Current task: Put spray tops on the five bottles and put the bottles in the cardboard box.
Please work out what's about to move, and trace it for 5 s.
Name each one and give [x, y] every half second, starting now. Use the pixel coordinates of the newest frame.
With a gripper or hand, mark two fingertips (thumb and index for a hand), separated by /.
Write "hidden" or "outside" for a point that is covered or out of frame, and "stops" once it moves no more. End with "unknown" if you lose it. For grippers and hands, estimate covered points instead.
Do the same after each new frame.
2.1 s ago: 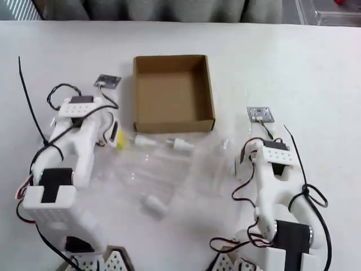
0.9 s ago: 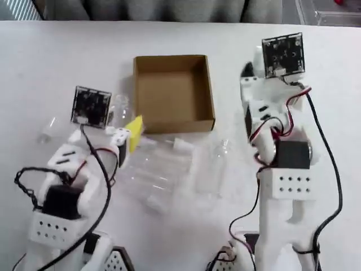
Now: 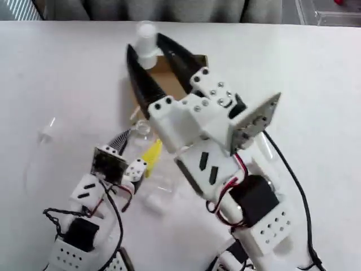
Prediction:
clear plastic bottle: [136, 146] [138, 145] [139, 145] [139, 145] [139, 145] [138, 146] [138, 147] [138, 146] [136, 139] [136, 119] [147, 109]
white spray top: [146, 61] [156, 62] [162, 65] [161, 66] [156, 73] [148, 89] [147, 109] [145, 116] [137, 108] [136, 88] [149, 77]
left gripper: [131, 129]/[161, 139] [132, 128]/[162, 138] [133, 127]/[163, 137] [133, 126]/[163, 137] [133, 126]/[162, 138] [133, 127]/[161, 139] [133, 127]/[160, 139] [131, 126]/[161, 135] [125, 120]/[160, 124] [124, 103]/[158, 107] [135, 94]/[169, 101]
right gripper: [129, 44]/[157, 33] [140, 46]/[165, 37] [146, 50]/[170, 41] [147, 51]/[170, 44] [143, 59]/[164, 53] [135, 79]/[155, 72] [138, 95]/[167, 83] [164, 101]/[185, 94] [185, 111]/[191, 110] [169, 133]/[174, 131] [146, 150]/[150, 147]

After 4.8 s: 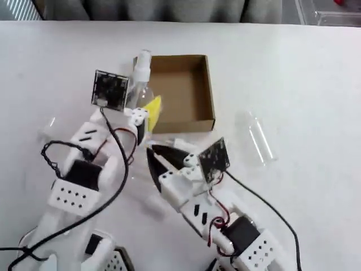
clear plastic bottle: [139, 103] [157, 118] [151, 123] [143, 94] [135, 66] [138, 65] [142, 64] [145, 65] [146, 69] stops
white spray top: [142, 72] [161, 85] [151, 95] [141, 66] [131, 37] [135, 37] [139, 37] [142, 39] [143, 44] [143, 45] [142, 48]
left gripper: [128, 91]/[161, 95] [146, 99]/[182, 108] [139, 103]/[177, 112] [131, 78]/[166, 82] [122, 52]/[154, 53] [126, 50]/[156, 51] [130, 49]/[158, 49] [133, 50]/[160, 50] [134, 54]/[160, 54] [133, 55]/[161, 56] [132, 57]/[162, 58]
right gripper: [147, 147]/[152, 145] [143, 155]/[148, 151] [149, 152]/[155, 148] [154, 147]/[159, 144] [159, 142]/[163, 141] stops
human hand: outside outside outside outside outside outside outside [108, 255]/[123, 241] [105, 254]/[123, 248] [102, 258]/[123, 254] [102, 261]/[124, 258]

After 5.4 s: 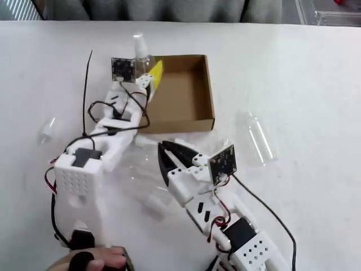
clear plastic bottle: [148, 181] [148, 181] [148, 181] [148, 181] [148, 181] [148, 181] [148, 181] [148, 181] [148, 181] [147, 180] [136, 175]
left gripper: [130, 59]/[162, 60] [131, 59]/[166, 62] [131, 60]/[166, 64] [128, 67]/[161, 70] [112, 91]/[147, 94] [97, 124]/[135, 122] [85, 144]/[126, 138] [78, 147]/[120, 140] [70, 147]/[115, 139] [57, 147]/[104, 137] [51, 148]/[97, 137]
right gripper: [159, 142]/[163, 141] [159, 142]/[163, 141] [159, 142]/[163, 141] [159, 142]/[163, 141] [159, 144]/[163, 143] [156, 156]/[161, 153] [158, 168]/[162, 165] [165, 179]/[169, 176] [173, 187]/[177, 184] [174, 192]/[178, 188] [159, 186]/[163, 182]
human hand: [103, 264]/[125, 261] [99, 265]/[124, 262] [96, 270]/[121, 269] outside outside outside outside outside outside outside outside

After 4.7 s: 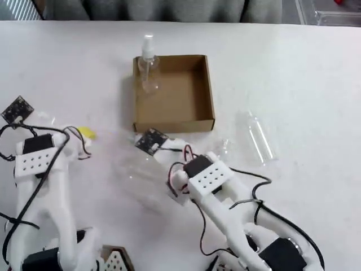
clear plastic bottle: [146, 180] [132, 169] [124, 159] [127, 163] [128, 163] [131, 165] [131, 165] [131, 165] [131, 165] [127, 164] [106, 159]
left gripper: [50, 147]/[95, 136] [52, 148]/[98, 139] [63, 155]/[106, 144] [93, 170]/[126, 151] [92, 162]/[125, 139] [93, 160]/[123, 137] [96, 159]/[126, 135] [96, 159]/[126, 135] [96, 160]/[126, 137] [100, 161]/[125, 141] [84, 157]/[106, 135]
right gripper: [170, 191]/[174, 187] [153, 182]/[157, 178] [141, 174]/[145, 169] [145, 177]/[149, 171] [146, 178]/[150, 173] [151, 176]/[155, 171] [153, 175]/[157, 170] [153, 175]/[157, 170] [153, 175]/[157, 170] [153, 175]/[157, 170] [165, 181]/[169, 177]

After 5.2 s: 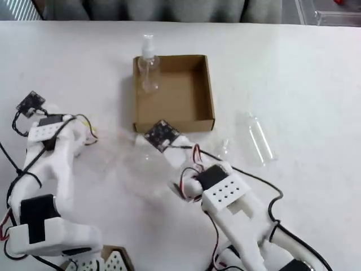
white spray top: [151, 203] [151, 203] [151, 203] [151, 203] [151, 203] hidden [298, 185] [296, 185] [293, 186] [302, 178] [305, 164]
right gripper: [173, 186]/[177, 181] [166, 196]/[171, 186] [159, 206]/[166, 191] [153, 213]/[161, 195] [162, 206]/[168, 195] [214, 192]/[221, 181] [290, 194]/[296, 183] [312, 194]/[324, 182] [322, 194]/[340, 181] [310, 183]/[330, 181] [310, 162]/[330, 168]

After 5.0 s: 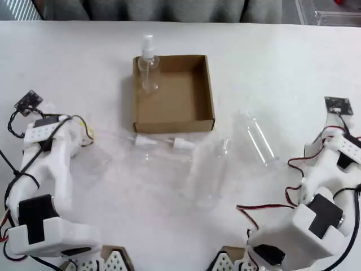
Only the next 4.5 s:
clear plastic bottle: [89, 156] [89, 156] [89, 156] [89, 156] [95, 149] [123, 139] [153, 142] [154, 144] [152, 149] [155, 145]
white spray top: [305, 164] [305, 165] [305, 165] [305, 164] [305, 163] hidden hidden [298, 82] [276, 55] [229, 73]
left gripper: [70, 155]/[94, 134] [70, 155]/[95, 134] [70, 155]/[95, 134] [70, 155]/[95, 134] [74, 143]/[102, 128] [106, 124]/[138, 123] [143, 121]/[176, 135] [144, 128]/[178, 144] [143, 131]/[177, 145] [142, 127]/[178, 138]
right gripper: [310, 162]/[330, 168] [310, 156]/[328, 171] [306, 155]/[322, 171] [306, 156]/[316, 169] [312, 151]/[321, 161] [318, 141]/[331, 145] [311, 119]/[329, 120] [288, 68]/[311, 72] [270, 40]/[294, 45] [224, 63]/[247, 60]

